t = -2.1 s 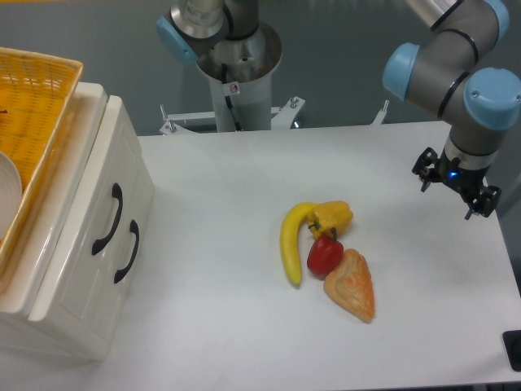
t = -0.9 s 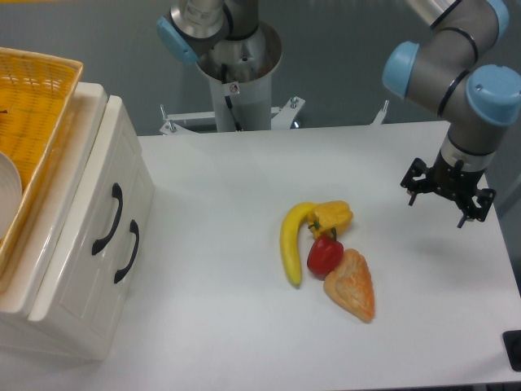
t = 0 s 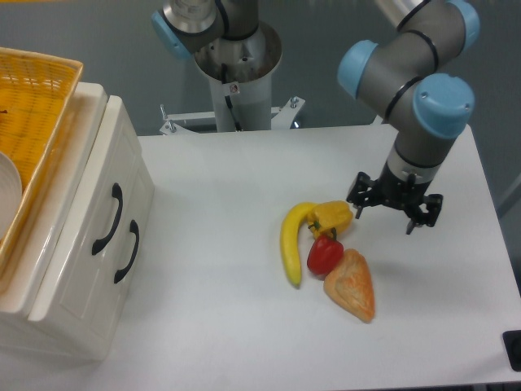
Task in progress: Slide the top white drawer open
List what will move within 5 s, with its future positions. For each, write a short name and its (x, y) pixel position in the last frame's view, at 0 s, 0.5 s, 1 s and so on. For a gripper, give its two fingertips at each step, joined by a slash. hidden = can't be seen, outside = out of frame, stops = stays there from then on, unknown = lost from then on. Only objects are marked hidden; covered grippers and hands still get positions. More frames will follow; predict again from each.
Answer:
gripper: (401, 231)/(354, 217) (384, 224)/(337, 212) (353, 221)/(305, 209) (290, 218)/(243, 205) (241, 222)/(193, 209) (197, 224)/(148, 209) (181, 224)/(131, 208) (162, 227)/(113, 210) (159, 229)/(110, 213) (158, 234)/(110, 218) (159, 236)/(111, 220)

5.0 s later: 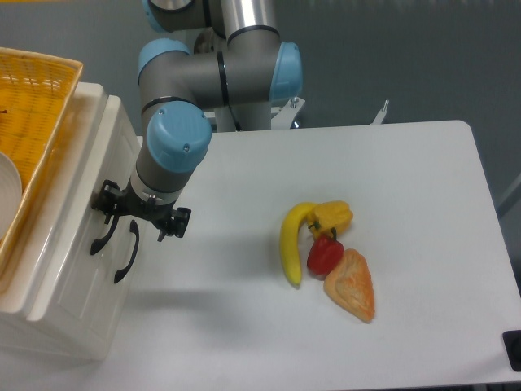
white drawer with black handle: (28, 212) (29, 212) (31, 212) (34, 213) (38, 213) (46, 214) (55, 215) (66, 217) (75, 218) (84, 218) (92, 219)
gripper: (159, 236)/(111, 220) (166, 236)/(118, 221) (167, 236)/(119, 221) (169, 238)/(121, 222) (174, 238)/(126, 223) (181, 238)/(133, 223) (190, 239)/(142, 225) (202, 240)/(154, 227) (210, 241)/(162, 228) (219, 242)/(171, 230) (224, 242)/(176, 230)

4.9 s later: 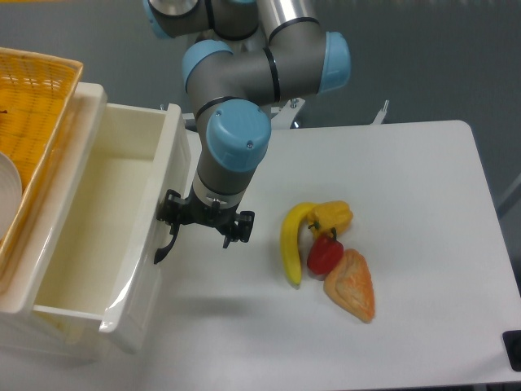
white drawer with black handle: (90, 219) (96, 220) (101, 222) (109, 222) (115, 222) (121, 222) (126, 222) (132, 222) stops
gripper: (224, 242)/(176, 230) (229, 243)/(180, 231) (234, 245)/(186, 233) (241, 245)/(193, 233) (247, 244)/(199, 233) (253, 244)/(205, 232) (259, 244)/(211, 232) (263, 244)/(215, 232) (269, 243)/(221, 233) (267, 244)/(220, 233) (263, 247)/(217, 235)

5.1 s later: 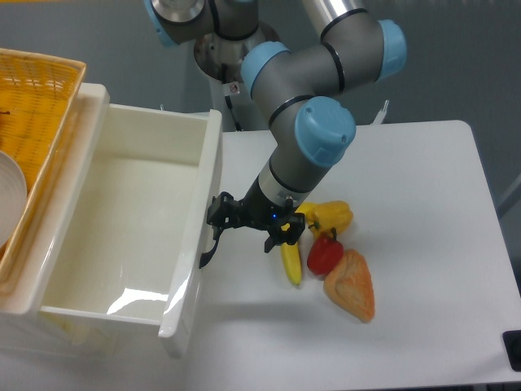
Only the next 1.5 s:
gripper: (263, 247)/(217, 236) (273, 247)/(226, 236) (327, 243)/(277, 228) (395, 234)/(348, 216)

